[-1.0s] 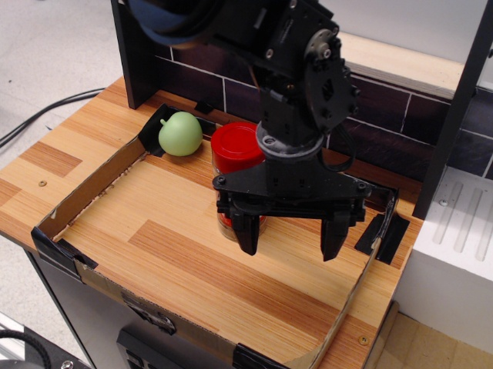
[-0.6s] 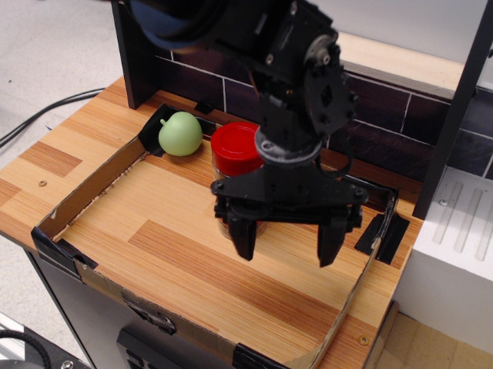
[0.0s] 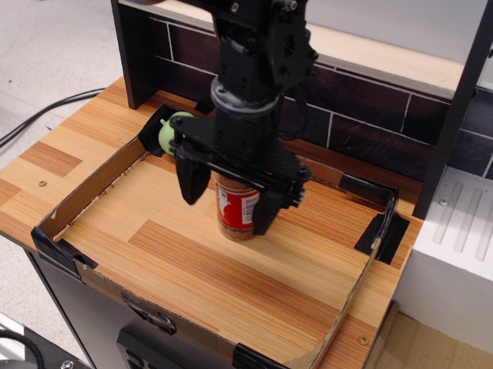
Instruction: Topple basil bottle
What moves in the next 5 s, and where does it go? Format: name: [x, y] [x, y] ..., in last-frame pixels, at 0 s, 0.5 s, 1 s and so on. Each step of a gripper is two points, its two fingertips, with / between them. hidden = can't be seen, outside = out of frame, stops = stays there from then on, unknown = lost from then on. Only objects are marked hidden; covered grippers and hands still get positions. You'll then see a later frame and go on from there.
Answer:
basil bottle with red cap: [240, 182] [240, 182] [240, 182] [241, 182] [246, 181] [272, 196] [320, 195] [329, 199] [322, 204] [313, 219] [315, 223]
black robot gripper: [190, 204]/[260, 234] [185, 182]/[248, 215] [187, 162]/[246, 192] [196, 159]/[252, 189] [209, 158]/[257, 187] [236, 165]/[268, 201] [279, 175]/[307, 204] [285, 182]/[319, 212] [253, 202]/[290, 237] [233, 231]/[268, 270] [236, 238]/[277, 280]

